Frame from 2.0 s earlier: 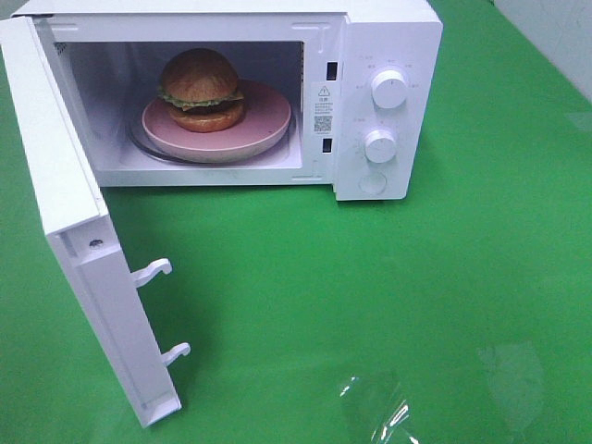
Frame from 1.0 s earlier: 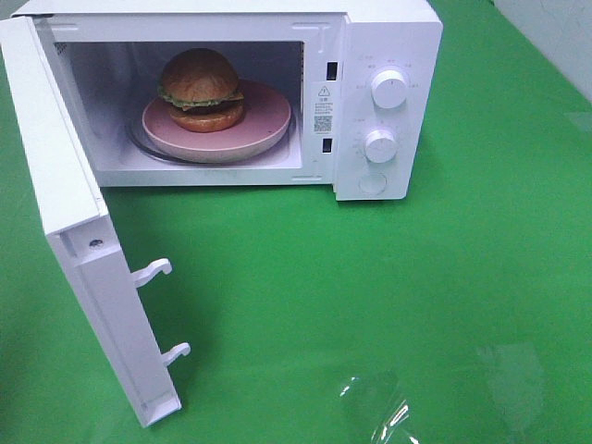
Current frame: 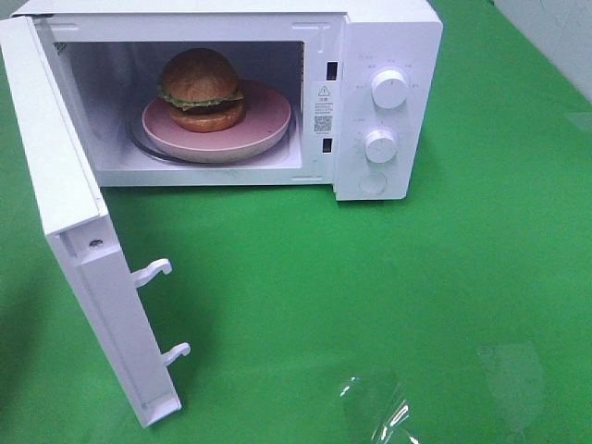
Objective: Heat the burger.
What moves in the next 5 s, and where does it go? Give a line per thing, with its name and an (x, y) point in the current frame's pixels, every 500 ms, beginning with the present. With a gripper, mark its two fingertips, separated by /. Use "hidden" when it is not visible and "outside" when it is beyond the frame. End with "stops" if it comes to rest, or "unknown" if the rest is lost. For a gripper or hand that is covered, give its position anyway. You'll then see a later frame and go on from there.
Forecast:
white microwave door: (78, 200) (102, 192) (165, 155) (185, 130) (189, 118) (191, 114) stops
left gripper: outside (63, 159)/(2, 157) (132, 154)/(57, 144) (206, 126)/(137, 115) (272, 96)/(214, 88) (313, 93)/(253, 85) (309, 94)/(251, 84) (328, 144)/(264, 133) (304, 274)/(213, 243) (215, 280)/(119, 253) (96, 210)/(0, 202)

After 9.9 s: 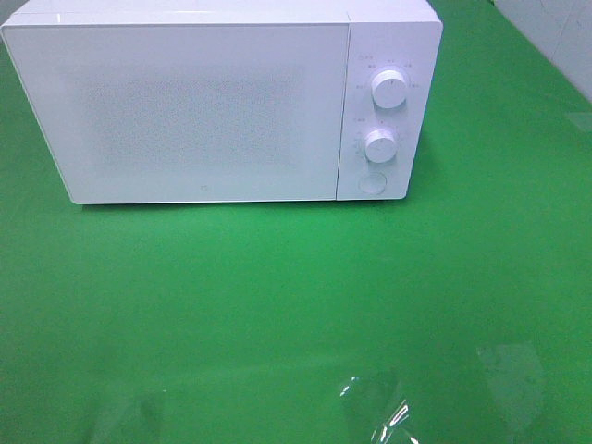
right gripper: outside outside (563, 134)/(590, 134) (521, 140)/(583, 137) (476, 153)/(555, 149) (426, 166)/(500, 164) (387, 170)/(458, 169) (368, 158)/(436, 158) (348, 147)/(413, 147) (348, 145)/(405, 145) (358, 145)/(398, 145)

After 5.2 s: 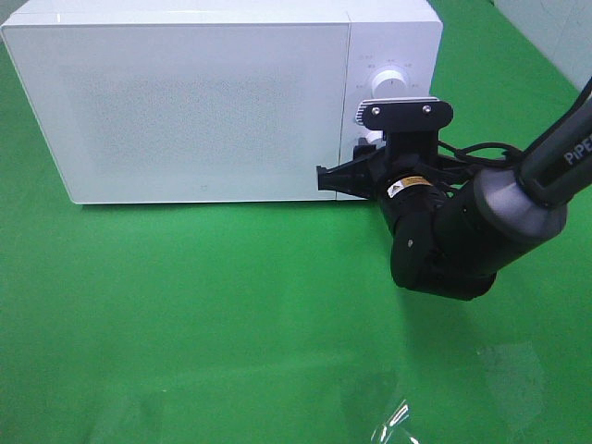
right gripper: (363, 144)/(395, 144) (368, 137)/(392, 152) (374, 132)/(385, 159) (375, 130)/(377, 163) (369, 126)/(372, 169) (365, 123)/(368, 175) (365, 129)/(373, 186) (352, 150)/(388, 198) (349, 183)/(398, 193) (369, 219)/(433, 194) (431, 242)/(504, 205)

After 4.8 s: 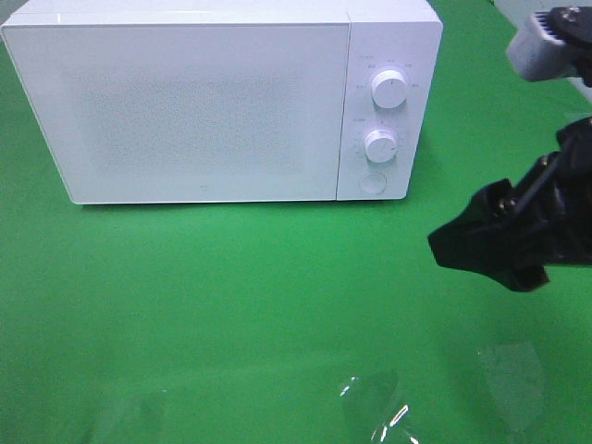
right gripper: (431, 242)/(504, 205) outside outside outside outside outside outside outside outside outside (557, 79)/(590, 79)

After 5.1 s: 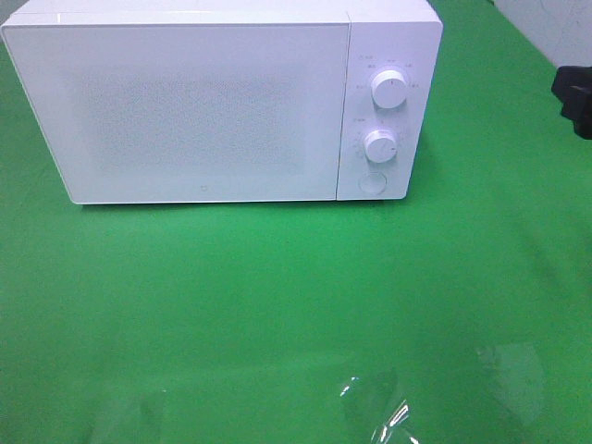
right gripper: (557, 79)/(590, 79) (532, 118)/(590, 120) (481, 144)/(564, 145) (427, 171)/(506, 173) (389, 158)/(457, 164) (406, 155)/(454, 185) (418, 165)/(429, 203) (405, 177)/(412, 201) (392, 189)/(394, 200) (373, 192)/(375, 203) (371, 182)/(373, 191)

